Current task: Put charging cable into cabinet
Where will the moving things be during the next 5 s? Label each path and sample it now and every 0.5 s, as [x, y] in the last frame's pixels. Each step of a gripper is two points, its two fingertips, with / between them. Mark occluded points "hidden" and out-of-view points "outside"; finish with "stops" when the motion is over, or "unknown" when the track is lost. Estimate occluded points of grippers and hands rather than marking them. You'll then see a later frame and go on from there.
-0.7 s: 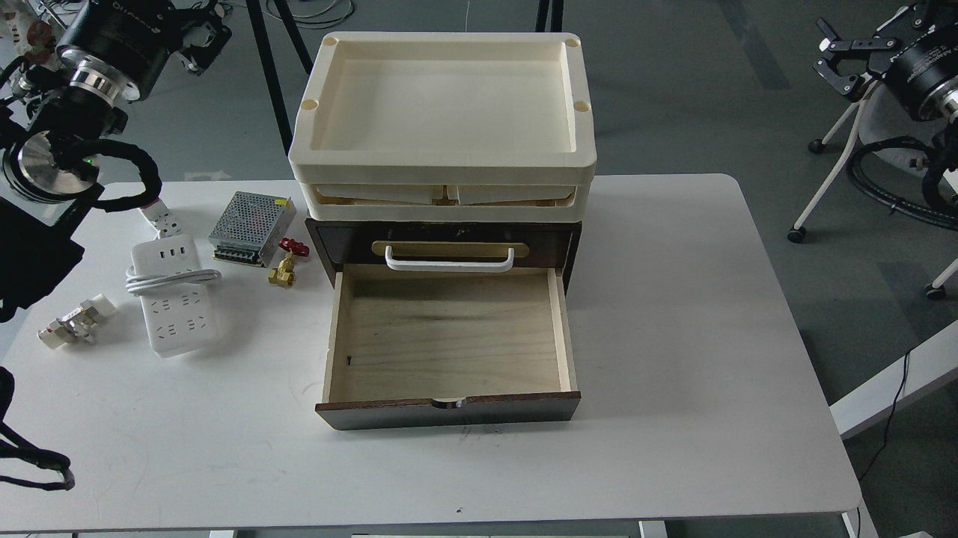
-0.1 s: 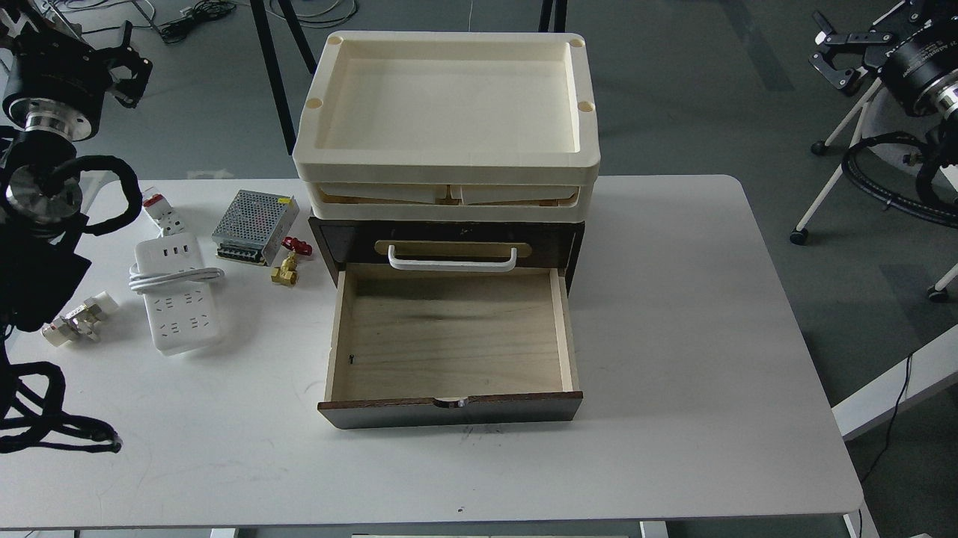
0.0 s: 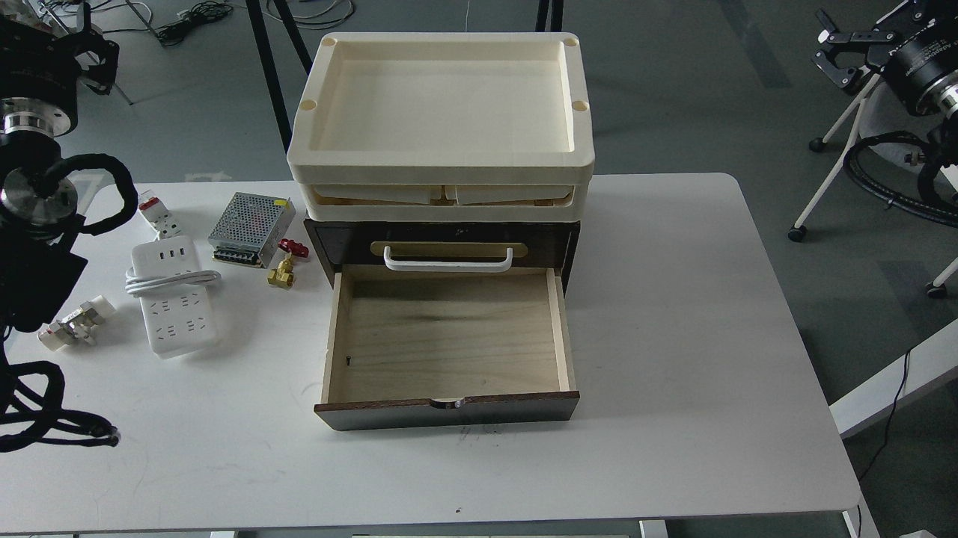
white power strip with coiled cable: [174, 294] [174, 294] [174, 294] [174, 294] [174, 294] [174, 294] [174, 294] [174, 294] [174, 294] [177, 285] [150, 255]
left gripper: [87, 6]/[15, 0] outside outside [165, 135]/[106, 102] [182, 208]/[129, 172] [200, 279]/[152, 240] [198, 285]/[158, 250] [194, 287]/[158, 254] [188, 287]/[161, 260] [181, 274]/[167, 259] [146, 242]/[134, 231]
right gripper: [819, 57]/[822, 12] [850, 57]/[855, 9] [867, 57]/[873, 7] outside outside outside outside outside outside outside outside

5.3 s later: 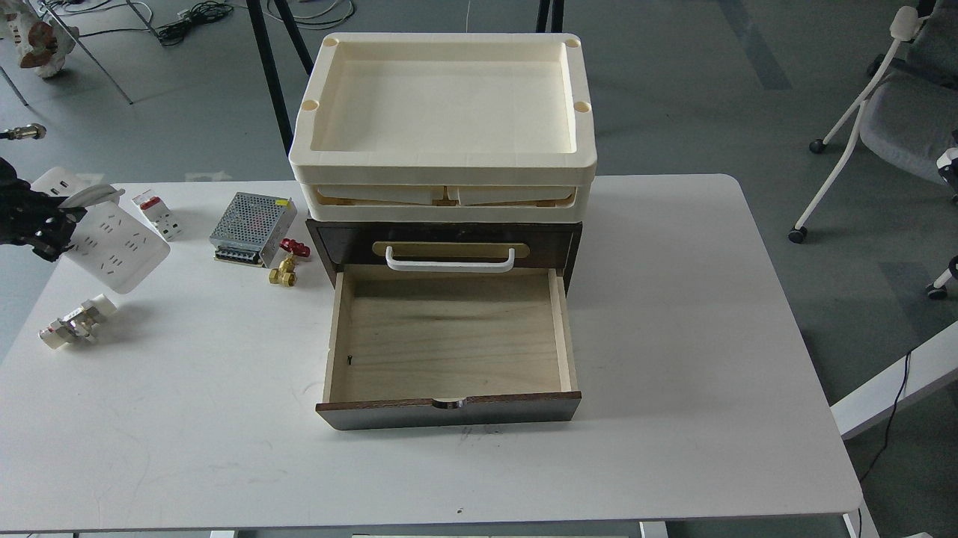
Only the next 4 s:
white power strip with coiled cable: [99, 227] [221, 298] [390, 312] [428, 321] [413, 324] [409, 324] [423, 328] [471, 352] [484, 359]
left gripper: [85, 212]/[73, 200] [193, 273]/[184, 263] [366, 287]/[364, 281] [407, 302]/[404, 297] [392, 308]/[389, 302] [388, 308]/[385, 302] [400, 312]/[397, 306] [401, 315]/[398, 309] [326, 271]/[333, 247]

